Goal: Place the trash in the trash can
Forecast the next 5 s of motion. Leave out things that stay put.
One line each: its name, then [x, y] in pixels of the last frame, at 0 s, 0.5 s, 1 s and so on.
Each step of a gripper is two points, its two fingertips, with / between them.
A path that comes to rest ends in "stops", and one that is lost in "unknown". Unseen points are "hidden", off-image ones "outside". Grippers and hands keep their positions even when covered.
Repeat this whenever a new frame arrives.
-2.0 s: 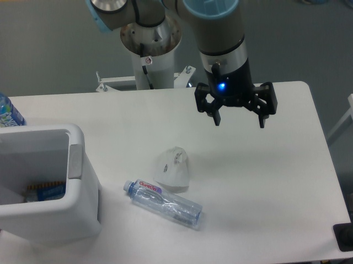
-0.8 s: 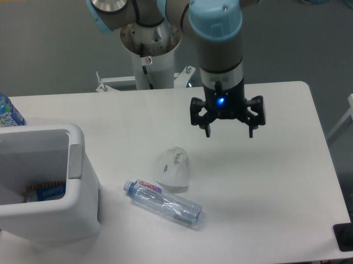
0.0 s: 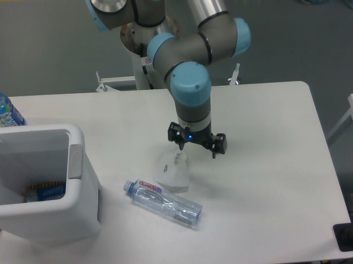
white crumpled wrapper: [173, 168] [173, 168] [173, 168] [180, 175] [188, 170] [190, 174] [153, 176] [78, 167] [39, 166] [39, 174] [53, 184]
gripper: [214, 156]/[184, 148] [200, 159]/[173, 150] [198, 162]/[171, 153] [186, 159]/[185, 159] [188, 151]/[188, 151] [189, 152]/[189, 152] [155, 148]/[155, 148] [72, 138]/[72, 138] [36, 134]/[36, 134] [56, 146]/[12, 130] [125, 153]/[80, 149]

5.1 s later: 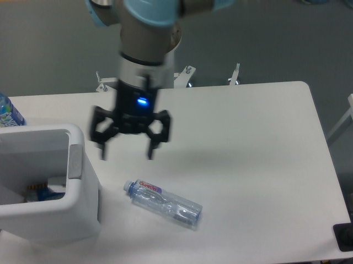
clear plastic bottle: [164, 203] [164, 203] [164, 203] [164, 203] [164, 203] [165, 200] [165, 195] [166, 191] [166, 190] stops
gripper: [145, 156]/[102, 155] [198, 168]/[168, 182] [209, 188]/[186, 208] [206, 192]/[184, 212] [203, 201]/[182, 221] [201, 205]/[181, 226] [200, 206]/[182, 226] [197, 209]/[184, 224] [196, 209]/[184, 221] [196, 209]/[185, 220] [195, 208]/[185, 218]

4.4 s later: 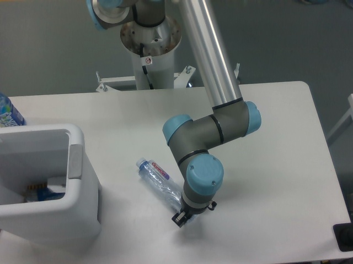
clear plastic bottle: [166, 189] [167, 188] [171, 187] [180, 187] [183, 183] [151, 171] [77, 158] [36, 161] [32, 167] [26, 173] [25, 174]
gripper: [196, 208]/[185, 220] [195, 208]/[185, 218] [199, 206]/[189, 216] [222, 213]/[211, 224] [248, 210]/[230, 221] [178, 189]/[154, 197] [94, 176]/[65, 180] [40, 184]/[10, 186] [25, 207]/outside [45, 201]/outside [108, 194]/[54, 205]

